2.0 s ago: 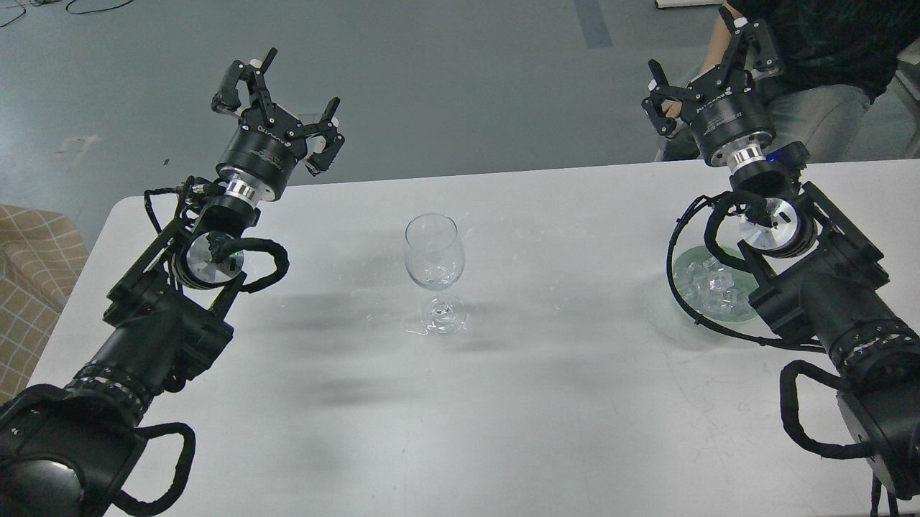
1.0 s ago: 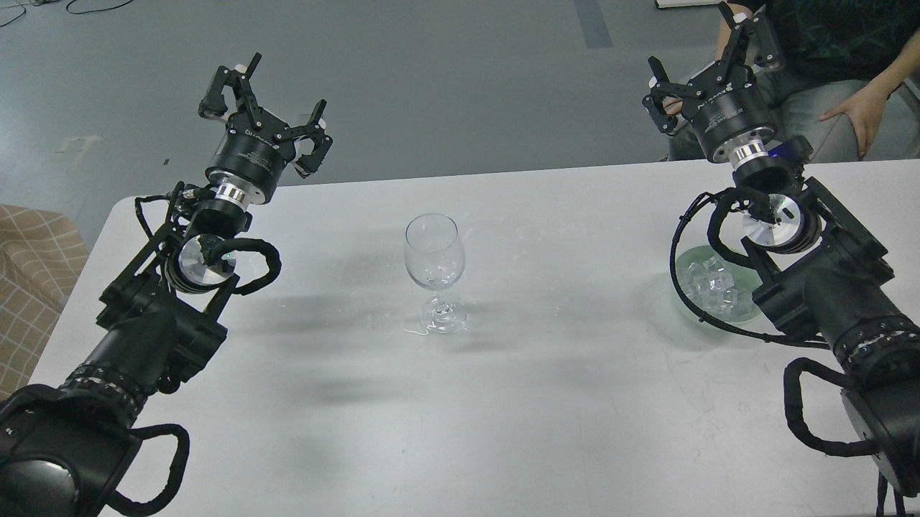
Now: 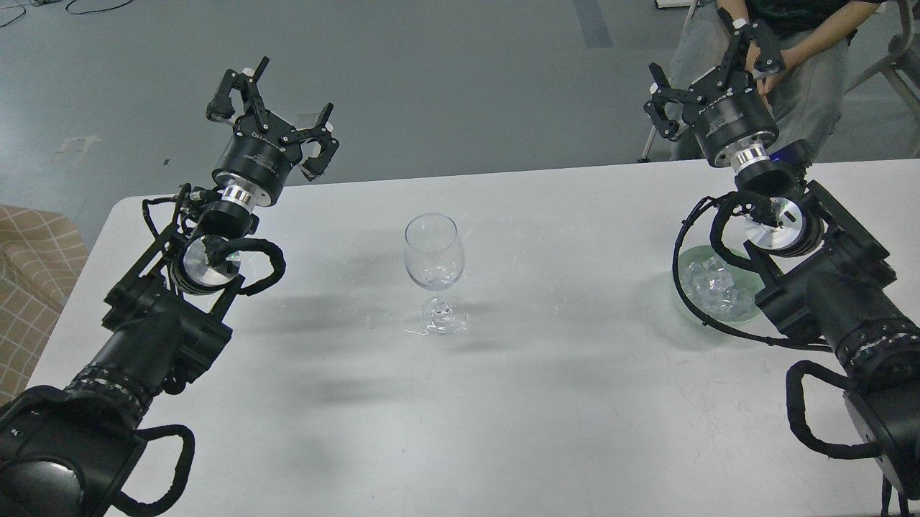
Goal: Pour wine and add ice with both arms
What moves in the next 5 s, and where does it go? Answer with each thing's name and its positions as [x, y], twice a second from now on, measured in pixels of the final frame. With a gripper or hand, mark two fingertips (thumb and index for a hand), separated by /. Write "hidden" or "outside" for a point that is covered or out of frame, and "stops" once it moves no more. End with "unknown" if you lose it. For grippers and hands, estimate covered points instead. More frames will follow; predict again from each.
human hand on the left: [763, 79]/[762, 98] [752, 69]/[758, 86] [746, 66]/[752, 84] [745, 69]/[751, 86] [745, 72]/[750, 89] [745, 72]/[750, 89] [743, 72]/[749, 89] [743, 72]/[749, 89] [747, 69]/[752, 88] [747, 49]/[739, 65] [752, 21]/[730, 28]
human hand on the right: [763, 69]/[759, 92] [756, 58]/[750, 76] [756, 61]/[746, 77] [753, 69]/[745, 85] [750, 76]/[743, 93] [750, 76]/[743, 93] [749, 76]/[742, 93] [749, 76]/[742, 93] [752, 80]/[743, 99] [748, 83]/[738, 103] [741, 68]/[730, 85]
robot's left gripper: [266, 66]/[325, 106] [264, 70]/[324, 108] [231, 59]/[297, 94] [128, 117]/[206, 151] [43, 253]/[127, 273] [74, 337]/[149, 352] [117, 339]/[186, 353] [139, 338]/[203, 350] [140, 311]/[203, 320] [131, 305]/[195, 313] [143, 296]/[202, 303]
robot's right gripper: [718, 17]/[655, 67] [716, 19]/[654, 69] [717, 17]/[654, 67] [715, 15]/[652, 65] [709, 21]/[648, 71] [708, 25]/[647, 74] [704, 29]/[644, 78] [705, 34]/[646, 82] stops

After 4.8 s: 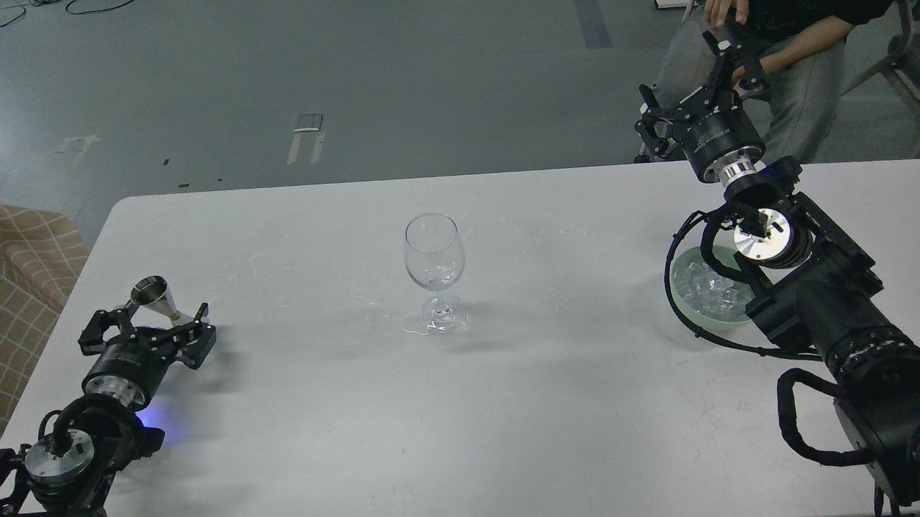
steel jigger: [168, 309] [168, 309] [168, 309] [168, 309] [168, 309] [168, 309] [169, 308] [171, 306] [171, 304] [168, 300] [162, 288]
human hand on the left: [743, 20]/[720, 26] [773, 24]/[754, 34] [732, 67]/[712, 80] [686, 107]/[666, 123] [680, 119]/[660, 136] stops
human hand on the right: [742, 70]/[730, 86] [740, 64]/[728, 82] [741, 68]/[730, 85] [760, 96]/[758, 114] [788, 132]/[801, 154] stops
robot's left gripper: [139, 297]/[200, 306] [151, 293]/[199, 299] [156, 292]/[196, 296] [154, 292]/[195, 296] [156, 295]/[188, 298] [159, 296]/[189, 298] [166, 292]/[188, 294] [169, 292]/[188, 293] [167, 288]/[186, 289] [165, 284]/[183, 285] [161, 270]/[178, 271]

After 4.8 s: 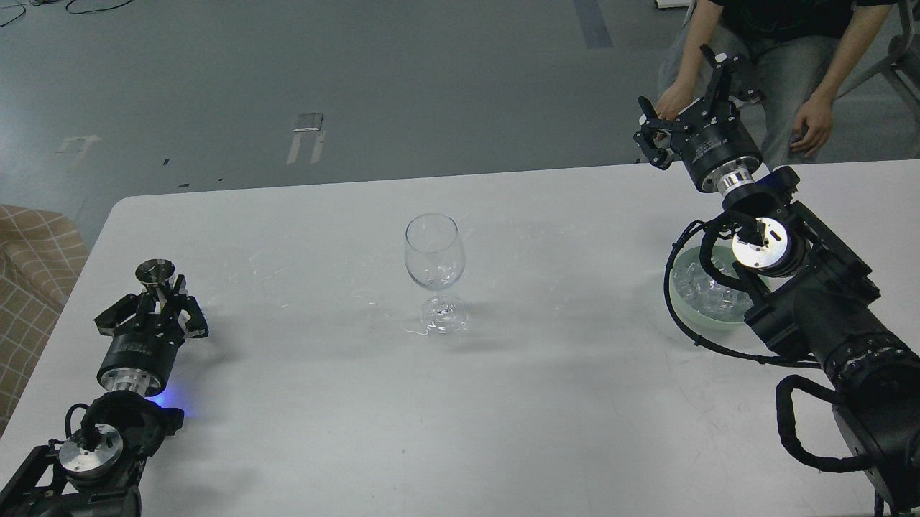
steel jigger: [164, 293] [159, 279] [154, 265] [142, 258] [137, 260] [142, 263] [152, 259] [176, 248] [211, 232] [241, 222] [262, 224]
robot's left gripper: [161, 277]/[178, 277] [162, 256]/[178, 257] [163, 248]/[168, 248] [146, 248]/[146, 248] [141, 251]/[141, 251] [147, 254]/[147, 254] [154, 249]/[154, 249] [189, 234]/[189, 234] [224, 219]/[224, 219] [254, 211]/[254, 211] [281, 214]/[281, 214]

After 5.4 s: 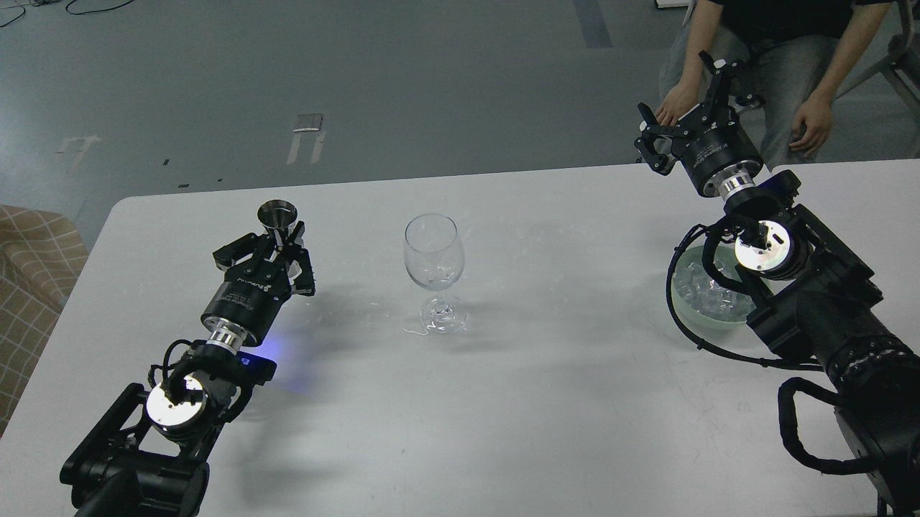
steel jigger: [280, 234] [294, 234] [313, 236] [313, 236] [312, 234] [318, 230] [335, 230] [340, 226] [347, 220] [355, 216] [366, 216]
human hand on the left: [680, 119]/[658, 132] [681, 119]/[659, 132] [681, 119]/[660, 132] [681, 119]/[660, 132] [681, 119]/[661, 132] [680, 121]/[660, 134] [700, 107]/[684, 117] [704, 61]/[707, 75] [699, 18]/[710, 30] [704, 4]/[712, 11] outside
human hand on the right: [792, 132]/[793, 151] [792, 132]/[793, 151] [792, 132]/[793, 151] [791, 133]/[792, 151] [791, 134]/[792, 151] [791, 136]/[802, 158] [799, 117]/[809, 138] [812, 75]/[823, 98] [814, 40]/[824, 64] [795, 14]/[806, 25] [790, 9]/[800, 15]
robot's left gripper: [293, 222]/[293, 222] [311, 219]/[311, 219] [328, 223]/[328, 223] [327, 223]/[327, 223] [326, 222]/[326, 222] [333, 218]/[333, 218] [350, 218]/[350, 218] [355, 215]/[355, 215] [364, 209]/[364, 209] [370, 203]/[370, 203] [384, 205]/[384, 205]

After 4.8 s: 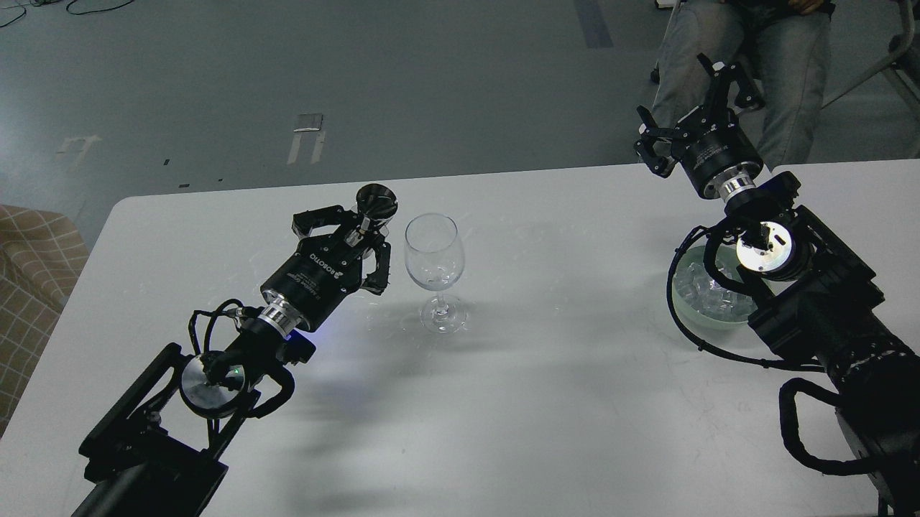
steel jigger: [365, 217] [369, 213] [372, 215] [376, 219] [378, 221] [378, 221] [376, 218] [373, 217] [375, 217] [374, 203] [375, 195]
human hand on the left: outside [727, 10]/[716, 16] [730, 12]/[717, 20] [732, 13]/[717, 22] [732, 13]/[717, 23] [732, 13]/[717, 23] [732, 13]/[717, 23] [732, 13]/[717, 23] [730, 16]/[717, 27] [720, 44]/[697, 60] [695, 76]/[666, 91]
human hand on the right: [792, 4]/[802, 11] [786, 20]/[796, 24] [786, 21]/[795, 32] [786, 22]/[793, 37] [786, 22]/[793, 37] [786, 22]/[793, 37] [786, 22]/[793, 37] [786, 22]/[793, 37] [789, 23]/[800, 42] [789, 60]/[802, 79] [789, 91]/[803, 109]
robot's left gripper: [383, 206]/[383, 206] [388, 199]/[388, 199] [388, 200]/[388, 200] [390, 206]/[390, 206] [389, 205]/[389, 205] [391, 206]/[391, 206] [385, 202]/[385, 202] [381, 200]/[381, 200] [381, 198]/[381, 198] [373, 178]/[373, 178] [376, 170]/[376, 170]

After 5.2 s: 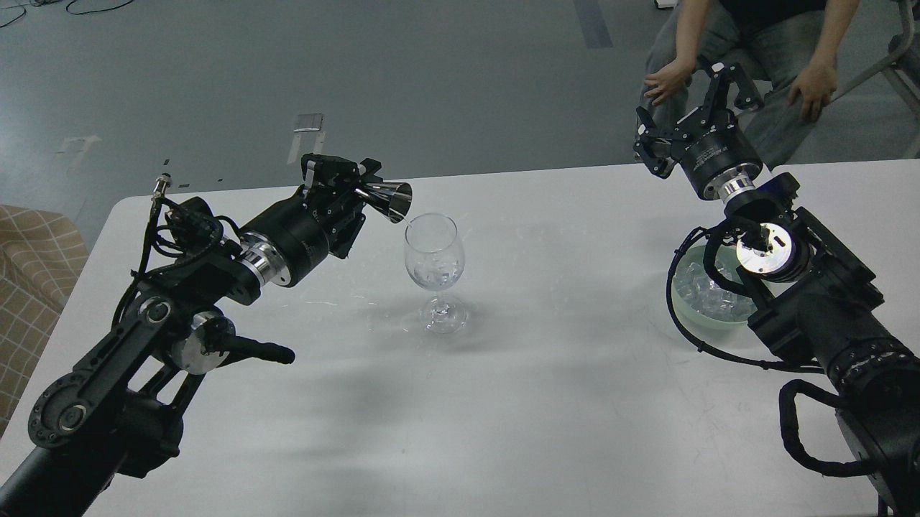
steel jigger: [377, 195] [374, 182] [375, 182] [276, 159] [178, 160] [169, 205] [159, 249] [155, 270] [150, 281] [153, 296] [152, 302]
human hand on the left: [681, 89]/[651, 102] [679, 95]/[651, 98] [671, 103]/[646, 109] [681, 117]/[658, 125] [690, 125]/[670, 139] [698, 123]/[681, 138] [707, 121]/[693, 137] [726, 126]/[715, 142] [748, 136]/[737, 151] [759, 139]/[748, 155] [763, 139]/[753, 155]
human hand on the right: [789, 99]/[804, 116] [795, 121]/[808, 132] [785, 131]/[798, 145] outside outside outside outside outside [815, 122]/[832, 139] [775, 127]/[774, 148] [766, 128]/[760, 151]
robot's left gripper: [375, 168]/[375, 168] [372, 152]/[372, 152] [372, 153]/[372, 153] [290, 108]/[290, 108] [198, 156]/[198, 156] [181, 208]/[181, 208] [173, 243]/[173, 243] [165, 265]/[165, 265] [159, 275]/[159, 275] [166, 289]/[166, 289] [162, 293]/[162, 293]
robot's right gripper: [698, 63]/[643, 110] [698, 63]/[642, 110] [698, 67]/[642, 114] [697, 70]/[643, 117] [695, 80]/[643, 126] [678, 91]/[629, 138] [676, 97]/[628, 144] stops

